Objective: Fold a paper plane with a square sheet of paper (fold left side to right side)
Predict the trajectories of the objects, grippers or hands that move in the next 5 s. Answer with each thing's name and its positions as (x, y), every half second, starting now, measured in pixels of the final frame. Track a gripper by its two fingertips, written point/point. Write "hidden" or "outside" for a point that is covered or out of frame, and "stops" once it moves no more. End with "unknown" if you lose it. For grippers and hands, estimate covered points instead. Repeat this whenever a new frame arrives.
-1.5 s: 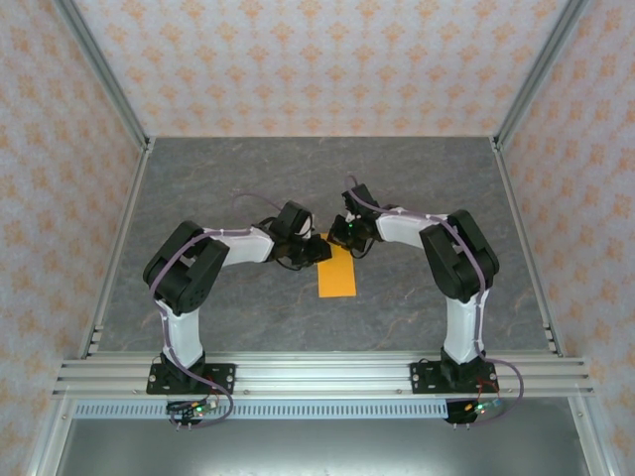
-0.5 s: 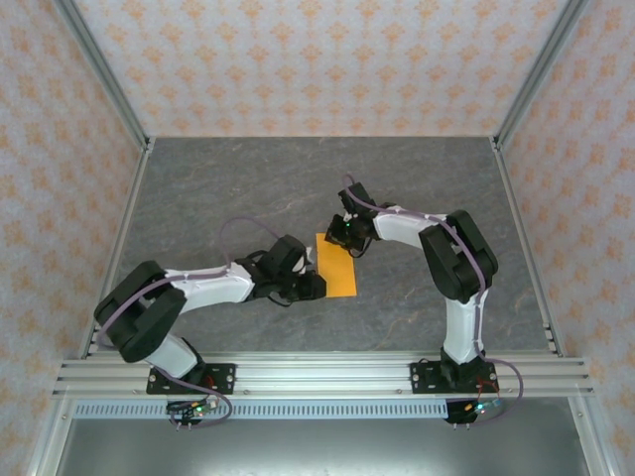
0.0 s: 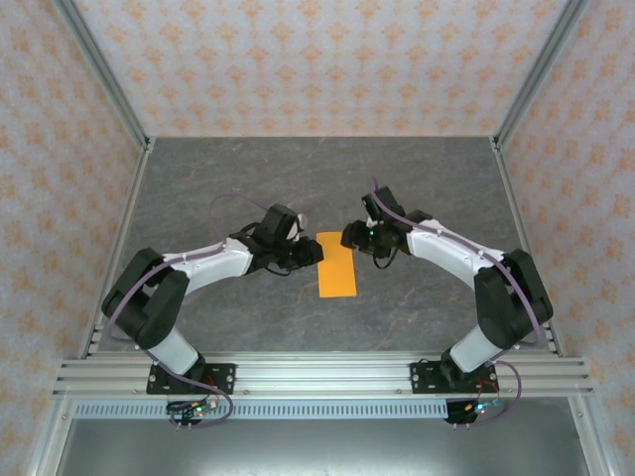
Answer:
robot's left gripper: (316, 259)/(322, 257) (324, 256)/(330, 254) (321, 258)/(326, 256) (320, 258)/(325, 257) (320, 258)/(325, 257) (317, 254)/(326, 252) (310, 260)/(327, 264) (327, 281)/(346, 290) (338, 274)/(359, 285) (342, 276)/(351, 282) (341, 276)/(357, 286)
robot's right gripper: (346, 242)/(363, 247) (350, 264)/(366, 270) (347, 267)/(363, 273) (344, 269)/(359, 276) (341, 276)/(355, 282) (337, 267)/(350, 274) (330, 251)/(342, 259) stops

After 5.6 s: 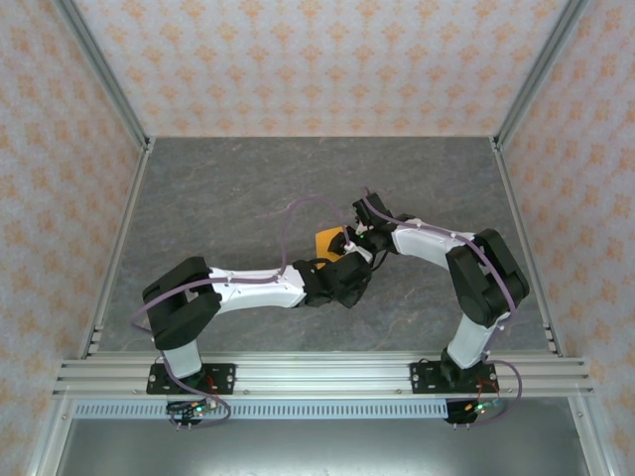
robot's left gripper: (343, 277)/(357, 286) (333, 284)/(348, 294) (335, 284)/(346, 292) (339, 287)/(341, 288) (332, 285)/(332, 285) (328, 282)/(329, 282) (323, 281)/(323, 282) (321, 278)/(322, 278) stops
robot's right gripper: (331, 253)/(343, 261) (329, 252)/(340, 261) (329, 252)/(340, 261) (329, 246)/(342, 256) (345, 223)/(364, 234) (352, 273)/(354, 274) (350, 283)/(351, 284) stops

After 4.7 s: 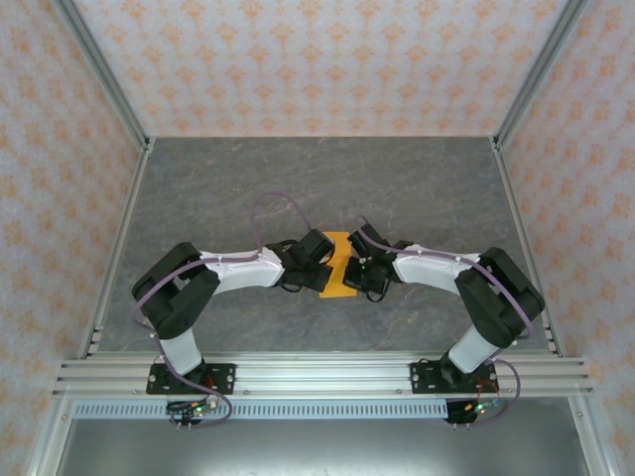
robot's right gripper: (350, 284)/(351, 285) (350, 284)/(351, 285) (351, 285)/(352, 285) (350, 285)/(352, 285) (350, 285)/(352, 285) (350, 285)/(352, 285) (350, 285)/(352, 285) (350, 285)/(352, 285) (350, 284)/(352, 285) (353, 268)/(354, 269) (342, 262)/(344, 263)

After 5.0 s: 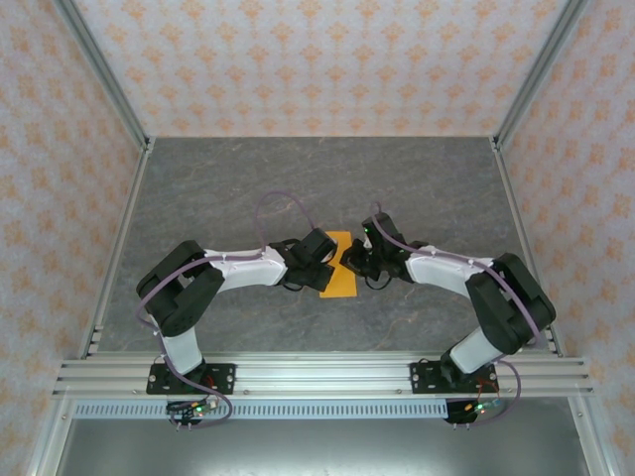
robot's left gripper: (322, 276)/(322, 276) (322, 276)/(322, 276) (322, 276)/(322, 276) (322, 276)/(323, 276) (323, 276)/(323, 276) (317, 267)/(324, 270) (330, 283)/(334, 284) (327, 288)/(330, 289) (323, 292)/(325, 292) (311, 292)/(312, 293) (326, 286)/(329, 286)

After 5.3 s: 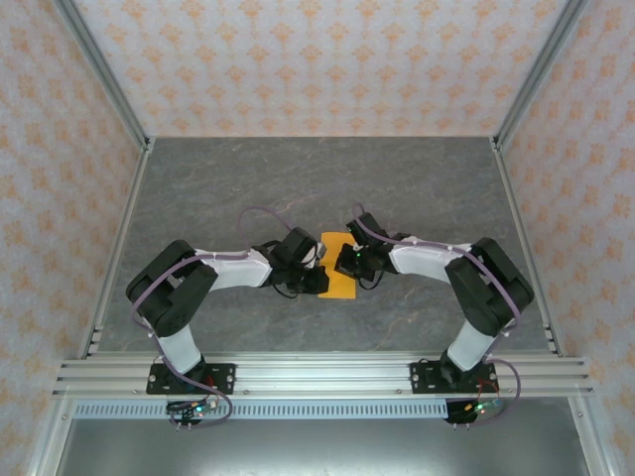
robot's left gripper: (326, 289)/(327, 289) (326, 289)/(327, 289) (325, 288)/(326, 288) (325, 288)/(326, 288) (326, 287)/(327, 287) (326, 286)/(327, 287) (326, 286)/(327, 286) (327, 286)/(328, 286) (332, 281)/(333, 281) (338, 280)/(338, 280) (328, 287)/(328, 287)
robot's right gripper: (339, 269)/(340, 270) (333, 273)/(334, 274) (332, 276)/(333, 276) (334, 277)/(336, 277) (341, 273)/(343, 273) (353, 267)/(354, 267) (365, 254)/(367, 254) (345, 267)/(346, 268) stops

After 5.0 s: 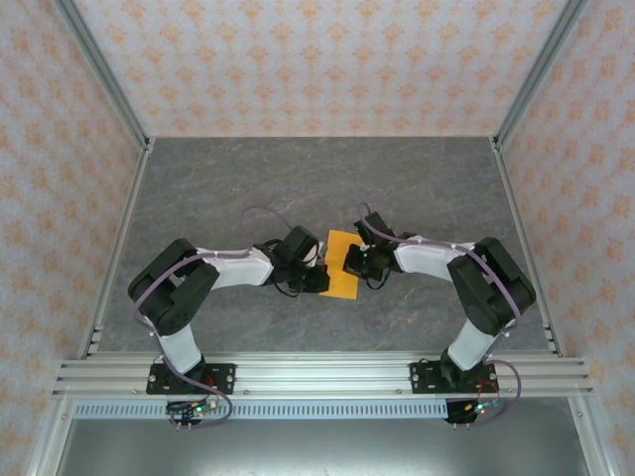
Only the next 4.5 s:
orange paper sheet: (341, 265) (341, 265) (341, 265) (341, 265) (341, 264) (341, 262) (339, 261) (333, 245) (318, 213) (313, 203)
robot's left gripper: (327, 288)/(328, 288) (316, 294)/(317, 294) (302, 286)/(310, 285) (320, 266)/(331, 265) (331, 266)/(332, 266) (327, 264)/(328, 263) (318, 264)/(326, 264) (280, 251)/(307, 245) (293, 232)/(308, 220) (303, 218)/(307, 210)
robot's right gripper: (348, 269)/(349, 270) (347, 270)/(349, 270) (347, 247)/(361, 252) (359, 262)/(375, 270) (353, 260)/(369, 268) (341, 266)/(356, 274) (336, 260)/(343, 264) (336, 247)/(336, 247) (324, 204)/(324, 204) (319, 199)/(319, 199)

